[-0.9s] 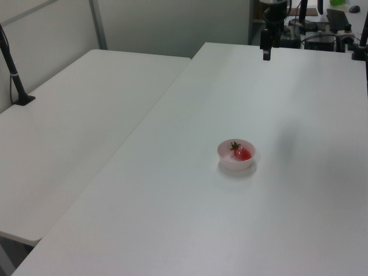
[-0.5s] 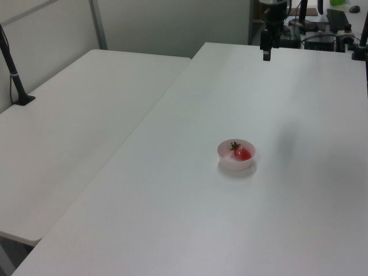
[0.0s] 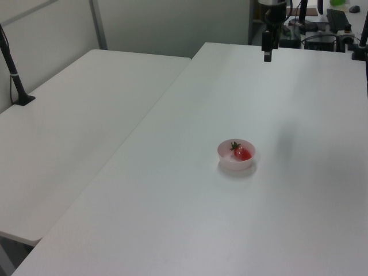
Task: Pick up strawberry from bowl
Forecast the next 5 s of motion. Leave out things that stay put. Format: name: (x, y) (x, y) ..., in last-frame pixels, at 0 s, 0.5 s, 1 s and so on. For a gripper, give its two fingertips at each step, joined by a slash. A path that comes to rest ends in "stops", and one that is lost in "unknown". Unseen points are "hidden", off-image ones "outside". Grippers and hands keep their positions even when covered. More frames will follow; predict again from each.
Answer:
gripper: (275, 49)/(268, 61) (272, 55)/(266, 66) (250, 92)/(243, 106) (239, 126)/(230, 141) (236, 143)/(227, 158) (238, 147)/(230, 162) (237, 153)/(232, 164) (236, 155)/(231, 163) (231, 145)/(226, 153) (239, 142)/(232, 157) (246, 146)/(241, 163)

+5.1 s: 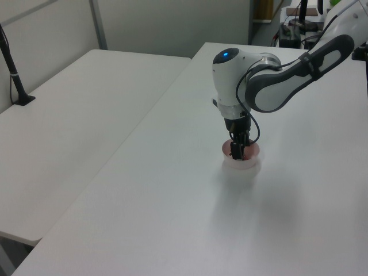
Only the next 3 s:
red strawberry: (240, 155) (240, 154) (235, 150) (232, 120) (248, 104) (249, 114) (248, 115)
gripper: (246, 147)/(241, 164) (245, 154)/(243, 162) (241, 149)/(238, 157) (236, 118)/(233, 125) (254, 103)/(252, 108) (253, 107)/(250, 116) (258, 66)/(249, 78)

